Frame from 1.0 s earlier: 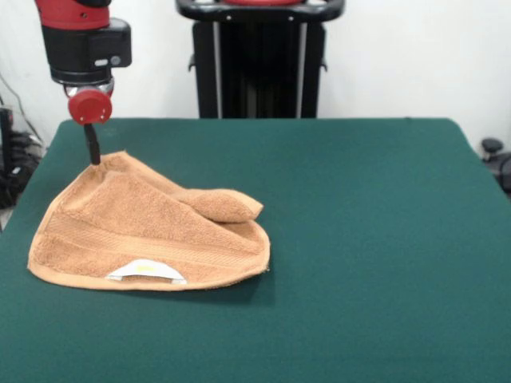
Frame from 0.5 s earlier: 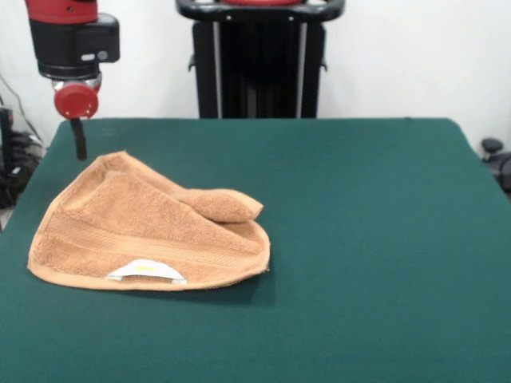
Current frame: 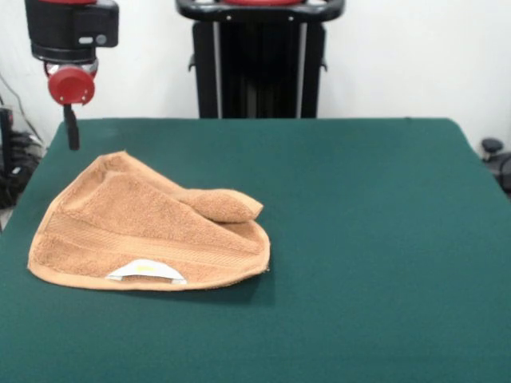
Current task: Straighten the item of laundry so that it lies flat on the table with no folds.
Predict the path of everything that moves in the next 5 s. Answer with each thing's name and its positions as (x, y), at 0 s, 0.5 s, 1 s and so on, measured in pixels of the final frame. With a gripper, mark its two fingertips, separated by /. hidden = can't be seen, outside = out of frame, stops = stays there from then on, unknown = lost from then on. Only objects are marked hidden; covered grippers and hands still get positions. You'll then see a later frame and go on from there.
gripper: (70, 149)/(68, 138) (99, 151)/(95, 138) (125, 155)/(120, 142) (143, 164)/(139, 151) (155, 173)/(151, 159) (157, 185)/(152, 170) (165, 195)/(160, 179) (191, 215)/(186, 199) (209, 232)/(203, 215) (203, 240)/(198, 222) (196, 231)/(192, 215)

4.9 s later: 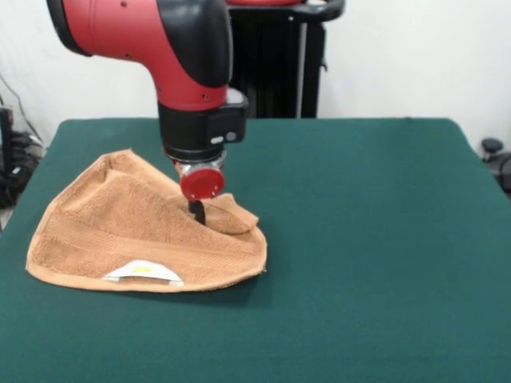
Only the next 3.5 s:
gripper: (192, 225)/(188, 209) (196, 197)/(193, 182) (212, 201)/(206, 187) (205, 210)/(199, 197) (170, 208)/(169, 195) (175, 209)/(174, 196) (178, 212)/(178, 198) (142, 221)/(143, 207)

